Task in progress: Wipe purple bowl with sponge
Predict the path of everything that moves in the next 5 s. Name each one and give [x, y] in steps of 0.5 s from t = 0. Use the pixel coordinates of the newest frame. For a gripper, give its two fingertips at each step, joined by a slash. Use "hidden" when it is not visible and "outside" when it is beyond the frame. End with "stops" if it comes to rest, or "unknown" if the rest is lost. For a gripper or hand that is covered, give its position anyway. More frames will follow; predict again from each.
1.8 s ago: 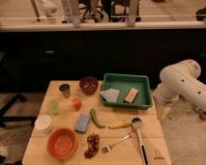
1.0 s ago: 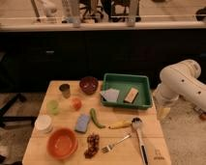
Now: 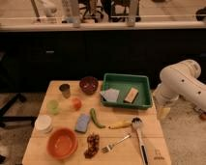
robot's right gripper: [158, 119]/[153, 96] [158, 119]/[153, 96] [159, 119]/[153, 96] [159, 119]/[153, 96] [159, 119]/[153, 96] [154, 123]/[141, 100] [143, 128]/[126, 108] [132, 135]/[113, 117] [129, 137]/[110, 120] [129, 137]/[109, 120] [112, 132]/[92, 118]

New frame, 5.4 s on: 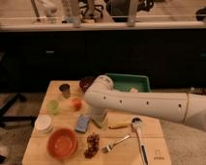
robot's right gripper: [104, 130]/[83, 116] [96, 132]/[76, 119] [93, 130]/[73, 119] [92, 129]/[73, 118] [92, 130]/[73, 119] [92, 130]/[72, 120] [92, 129]/[72, 119] [90, 128]/[70, 119] [90, 128]/[70, 120] [89, 129]/[68, 122] [88, 130]/[68, 124]

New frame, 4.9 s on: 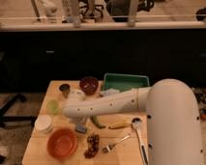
blue sponge: [83, 123] [83, 123] [83, 123] [83, 124] [85, 125] [86, 124] [86, 124] [83, 121] [82, 121] [80, 119] [78, 116]
robot's right gripper: [88, 129]/[68, 123] [89, 130]/[70, 122] [90, 130]/[72, 122] [91, 130]/[73, 123] [87, 128]/[78, 124] [84, 125]/[83, 124] [84, 124]/[82, 123] [81, 122]/[80, 122] [80, 121]/[79, 121] [80, 121]/[79, 121] [75, 117]/[74, 116]

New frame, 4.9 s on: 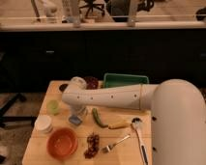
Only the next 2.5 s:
blue sponge: [79, 117] [77, 110] [76, 104] [75, 100] [74, 99] [74, 96]
robot's right gripper: [76, 118]/[75, 117] [75, 113]/[74, 113] [75, 106]/[74, 105] [72, 101]/[71, 101] [73, 101]/[72, 101] [73, 98]/[72, 97]

